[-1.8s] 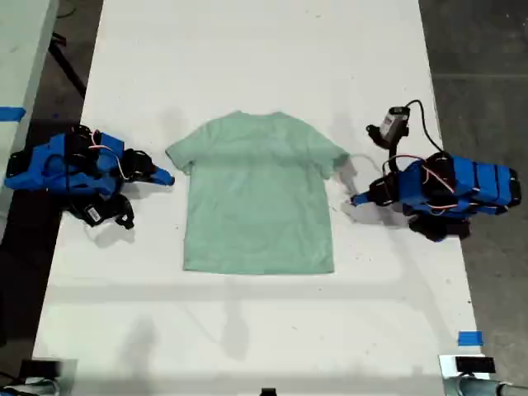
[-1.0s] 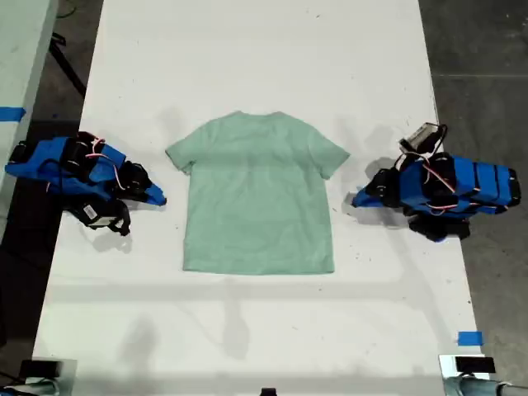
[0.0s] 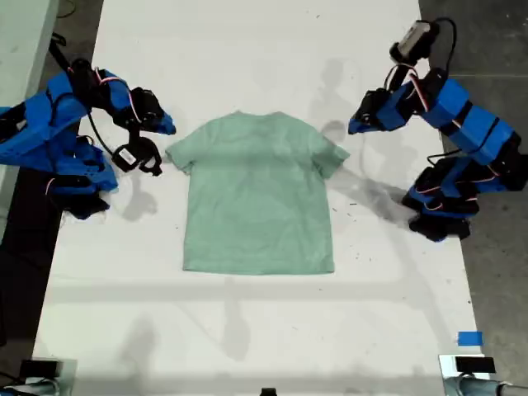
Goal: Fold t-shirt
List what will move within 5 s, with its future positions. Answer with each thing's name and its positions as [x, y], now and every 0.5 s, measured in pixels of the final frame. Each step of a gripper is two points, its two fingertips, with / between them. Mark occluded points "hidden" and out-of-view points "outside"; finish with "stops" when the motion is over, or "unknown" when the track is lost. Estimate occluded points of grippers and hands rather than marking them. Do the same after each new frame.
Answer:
light green t-shirt: [258, 193] [258, 193] [258, 193] [258, 193] [268, 190] [269, 189] [265, 190] [265, 191] [265, 191] [265, 191] [258, 187]
robot's left gripper: [171, 133]/[171, 133] [174, 124]/[186, 121] [174, 125]/[188, 122] [174, 125]/[188, 122] [174, 125]/[187, 122] [174, 125]/[187, 122] [174, 126]/[187, 124] [172, 130]/[185, 128] [181, 132]/[195, 130] [184, 141]/[197, 139] [185, 146]/[186, 146]
robot's right gripper: [353, 130]/[352, 130] [357, 120]/[340, 115] [357, 140]/[336, 139] [355, 154]/[339, 155] [357, 147]/[356, 147] [330, 127]/[329, 127] [282, 144]/[281, 144] [269, 163]/[249, 160] [304, 141]/[286, 139] [324, 146]/[309, 143] [333, 145]/[320, 142]

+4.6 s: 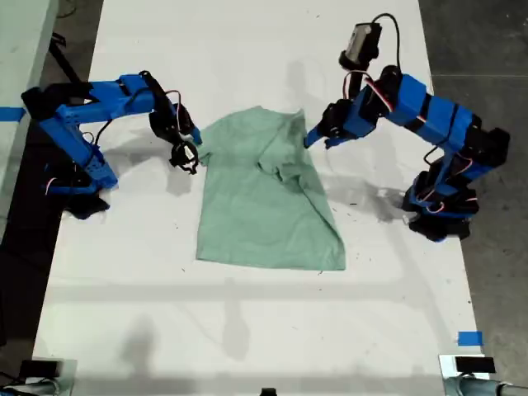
light green t-shirt: [265, 191] [256, 186] [247, 182] [242, 180] [243, 180] [244, 181] [244, 181] [244, 181] [246, 180] [250, 180] [258, 182]
robot's left gripper: [184, 146]/[197, 144] [182, 144]/[182, 144] [171, 116]/[172, 116] [232, 122]/[233, 122] [250, 139]/[264, 140] [234, 143]/[252, 150] [215, 170]/[232, 178] [210, 177]/[226, 185] stops
robot's right gripper: [326, 146]/[311, 143] [335, 146]/[323, 143] [340, 147]/[329, 144] [339, 153]/[329, 150] [341, 159]/[331, 156] [332, 174]/[319, 174] [326, 197]/[310, 202] [319, 208]/[303, 214] [320, 210]/[311, 214] [319, 209]/[318, 209] [329, 203]/[328, 204]

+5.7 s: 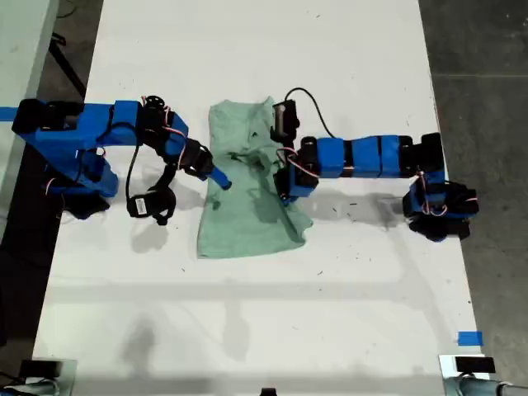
light green t-shirt: [252, 181] [248, 179] [248, 179] [248, 179] [248, 179] [231, 182] [235, 183] [240, 183] stops
robot's left gripper: [208, 179]/[224, 187] [208, 179]/[224, 187] [196, 190]/[213, 198] [198, 213]/[215, 220] [200, 220]/[216, 227] [183, 214]/[183, 215] [210, 215]/[210, 215] [222, 223]/[234, 229] [199, 198]/[220, 209] [190, 234]/[208, 245] [202, 245]/[220, 257]
robot's right gripper: [288, 200]/[287, 200] [267, 213]/[267, 213] [277, 204]/[259, 207] [284, 195]/[267, 198] [284, 195]/[269, 198] [287, 196]/[273, 199] [288, 196]/[273, 199] [295, 191]/[280, 193] [308, 195]/[294, 198] [295, 228]/[278, 234] [281, 238]/[265, 244]

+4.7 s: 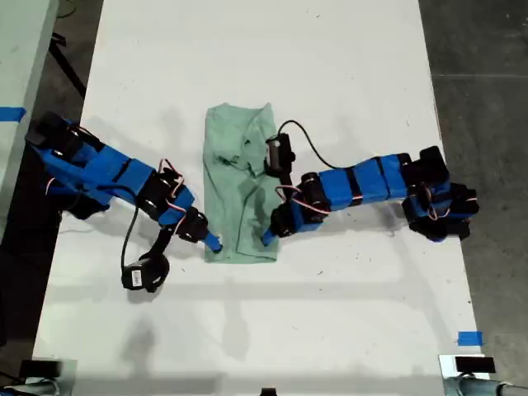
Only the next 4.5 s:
light green t-shirt: [242, 183] [242, 183] [241, 181] [245, 179] [248, 176] stops
robot's left gripper: [197, 239]/[215, 250] [205, 250]/[221, 261] [212, 249]/[214, 250] [204, 263]/[206, 264] [216, 188]/[218, 189] [221, 166]/[223, 167] [187, 100]/[208, 101] [140, 104]/[148, 101] [167, 159]/[167, 159] [167, 177]/[169, 176]
robot's right gripper: [286, 232]/[270, 238] [277, 243]/[263, 248] [275, 247]/[274, 247] [279, 263]/[278, 263] [273, 188]/[272, 189] [275, 172]/[274, 172] [320, 129]/[295, 127] [379, 143]/[370, 139] [364, 192]/[363, 191] [359, 191]/[358, 190]

